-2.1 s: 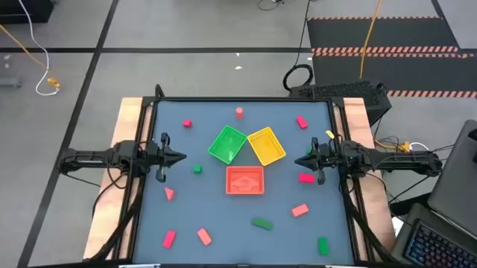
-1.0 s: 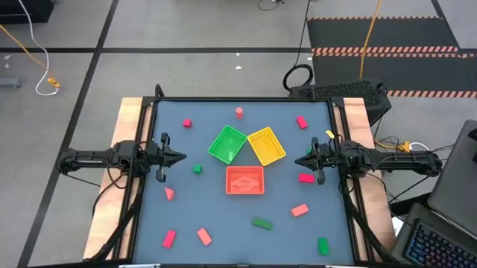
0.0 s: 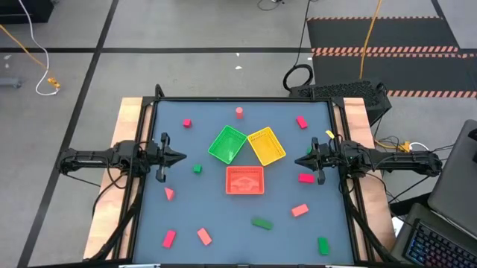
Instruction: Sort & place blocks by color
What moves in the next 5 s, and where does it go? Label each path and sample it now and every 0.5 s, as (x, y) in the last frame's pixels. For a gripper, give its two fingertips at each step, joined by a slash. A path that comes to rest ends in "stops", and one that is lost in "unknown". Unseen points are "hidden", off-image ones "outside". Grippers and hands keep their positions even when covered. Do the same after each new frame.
robot's left gripper: (187, 157)/(187, 157) (187, 157)/(187, 157) (185, 154)/(185, 154) (185, 145)/(186, 149) (183, 136)/(186, 145) (180, 126)/(188, 132) (180, 120)/(189, 123) (182, 118)/(190, 122) stops

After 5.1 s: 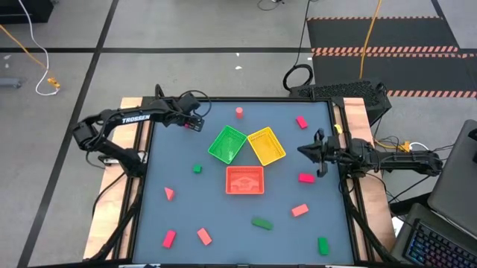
small red cube: (187, 124) hidden hidden hidden (235, 117) (258, 135) (262, 146) (262, 159) hidden (238, 176) (238, 176)
robot's left gripper: (184, 118)/(193, 122) (183, 122)/(191, 125) (186, 122)/(191, 124) (195, 114)/(200, 116) (239, 115)/(242, 120) (260, 135)/(262, 140) (263, 139)/(265, 145) (260, 162)/(261, 168) (250, 176)/(252, 182) (247, 163)/(254, 179) (210, 148)/(218, 159)
robot's right gripper: (297, 150)/(297, 150) (294, 147)/(296, 140) (294, 147)/(296, 140) (296, 139)/(299, 133) (298, 136)/(302, 129) (298, 136)/(301, 129) (298, 137)/(301, 130) (298, 137)/(301, 130) (302, 131)/(307, 124) (305, 129)/(310, 121) (310, 122)/(316, 115)

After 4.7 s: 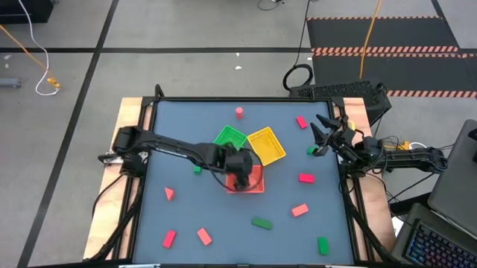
robot's left gripper: (239, 158)/(246, 173) (198, 154)/(205, 163) (194, 159)/(197, 170) (198, 159)/(199, 172) (196, 163)/(197, 172) (199, 163)/(199, 169) (218, 139)/(220, 144) (220, 141)/(222, 147) (220, 143)/(222, 148) (217, 142)/(224, 156) (232, 116)/(239, 129)
robot's right gripper: (309, 125)/(314, 118) (308, 123)/(313, 117) (305, 126)/(309, 120) (304, 127)/(308, 121) (303, 127)/(308, 121) (302, 128)/(307, 122) (303, 127)/(308, 121) (302, 128)/(307, 121) (302, 128)/(307, 121) (304, 126)/(309, 120) (296, 133)/(300, 126)

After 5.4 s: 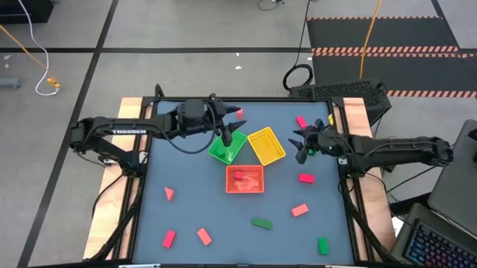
robot's left gripper: (241, 109)/(246, 121) (235, 114)/(238, 125) (215, 114)/(217, 127) (210, 117)/(212, 129) stops
robot's right gripper: (289, 138)/(294, 131) (303, 142)/(309, 136) (303, 140)/(310, 135) (296, 127)/(303, 124) (298, 123)/(304, 120) (298, 124)/(304, 120) (299, 123)/(300, 123) (298, 124)/(301, 121) (298, 118)/(307, 113) (302, 125)/(310, 121) (303, 122)/(307, 120)

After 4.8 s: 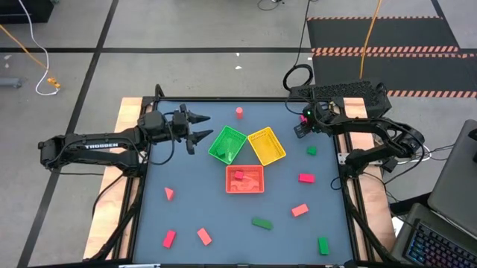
red rectangular block: (305, 119) (289, 115) (275, 133) (261, 157) (250, 176) (250, 179) stops
salmon rectangular block: (300, 211) (300, 211) (300, 211) (300, 211) (300, 211) (300, 211) (299, 211) (299, 212) (298, 213) (289, 195) (277, 172)
robot's right gripper: (303, 123)/(308, 121) (291, 120)/(295, 117) (269, 139)/(270, 134) (252, 173)/(253, 168) (251, 180)/(253, 169) (263, 175)/(265, 163) (290, 202)/(290, 190) (306, 217)/(304, 204) (301, 217)/(299, 204) (298, 215)/(297, 208) (278, 191)/(279, 184)

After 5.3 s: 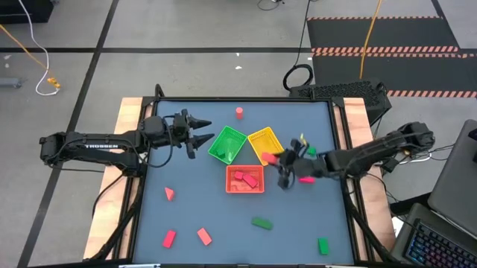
salmon rectangular block: (270, 158) (265, 144) (266, 144) (267, 147) (268, 152) stops
robot's right gripper: (269, 161)/(271, 155) (263, 146)/(266, 141) (263, 146)/(266, 141) (263, 146)/(267, 141) (258, 144)/(263, 137) (256, 139)/(261, 131) (291, 140)/(297, 133) (306, 148)/(316, 139) (309, 156)/(318, 148) (307, 156)/(317, 149) (308, 157)/(313, 152)

